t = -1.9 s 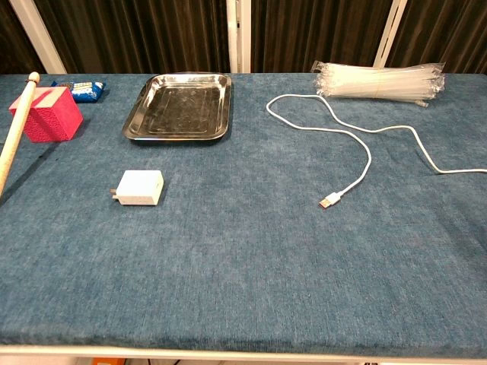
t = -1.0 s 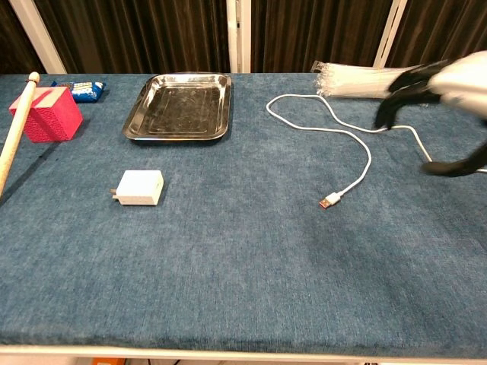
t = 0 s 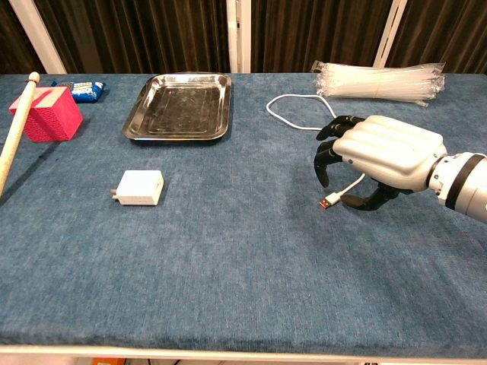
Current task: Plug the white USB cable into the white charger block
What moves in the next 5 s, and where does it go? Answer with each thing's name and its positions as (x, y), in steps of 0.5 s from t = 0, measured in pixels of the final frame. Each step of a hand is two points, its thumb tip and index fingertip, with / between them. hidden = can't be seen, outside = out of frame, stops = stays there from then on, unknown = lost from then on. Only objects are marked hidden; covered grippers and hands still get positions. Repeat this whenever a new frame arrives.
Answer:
white USB cable: (359, 139) (359, 139) (359, 138) (360, 135) (363, 129) (370, 123) (374, 121) stops
white charger block: (139, 188) (139, 188) (139, 188) (139, 188) (139, 188) (139, 188) (140, 191) (140, 193) (140, 193) (141, 191) (144, 180)
left robot hand: outside outside outside outside outside (84, 179)/(136, 128) (99, 201)/(146, 157) (118, 211)/(160, 175) (124, 209)/(163, 176) (127, 209)/(160, 178) (136, 196)/(159, 163)
right robot hand: (342, 198)/(325, 186) (336, 201)/(324, 192) (336, 200)/(325, 194) (348, 179)/(338, 174) (359, 158)/(348, 151) (400, 110)/(387, 102) (423, 94)/(409, 86) (431, 98)/(419, 91) (437, 101)/(425, 94) (436, 102)/(424, 95) (423, 102)/(410, 95)

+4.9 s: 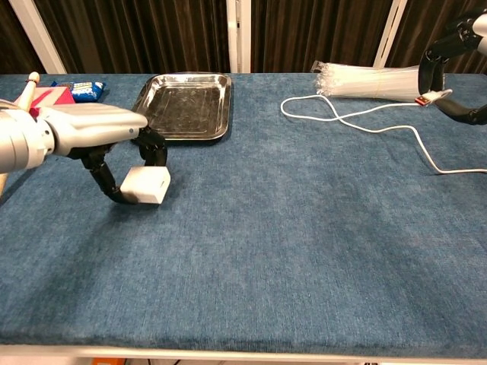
white USB cable: (378, 122) (367, 125) (351, 125) (338, 125) (333, 125) stops
white charger block: (145, 185) (144, 159) (150, 137) (157, 129) (170, 125) (182, 122) (186, 122) (189, 123) (192, 124) stops
left robot hand: (135, 201)/(161, 169) (140, 175)/(154, 141) (150, 153)/(155, 119) (159, 144)/(162, 110) (171, 141)/(174, 106) (183, 139)/(186, 103) (186, 140)/(189, 104) (189, 140)/(193, 105) (192, 140)/(196, 105) stops
right robot hand: (435, 100)/(423, 94) (372, 109)/(359, 102) (297, 115)/(287, 109) (251, 119)/(241, 112) (235, 122)/(226, 113) (225, 122)/(219, 113) (221, 121)/(214, 112) (221, 122)/(214, 113) (222, 123)/(215, 113) (223, 126)/(215, 114) (229, 132)/(216, 108)

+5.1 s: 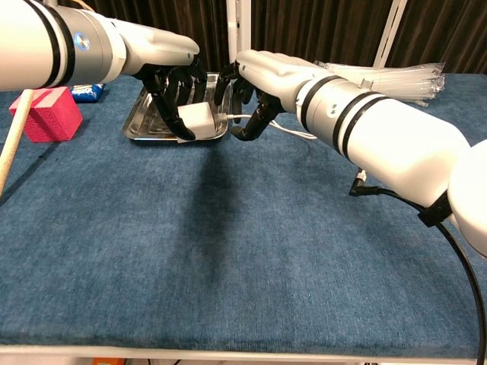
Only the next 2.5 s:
white USB cable: (330, 126) (331, 126) (330, 126) (330, 127) (326, 132) (322, 138)
white charger block: (195, 122) (196, 121) (195, 123) (194, 123) (180, 136) (161, 156)
left robot hand: (194, 138)/(197, 103) (195, 137)/(199, 102) (194, 140)/(199, 104) (193, 139)/(198, 104) (176, 151)/(186, 117) (151, 170)/(170, 138)
right robot hand: (232, 130)/(218, 104) (232, 120)/(228, 113) (231, 122)/(224, 113) (236, 130)/(221, 96) (278, 135)/(257, 75) (336, 135)/(312, 61)

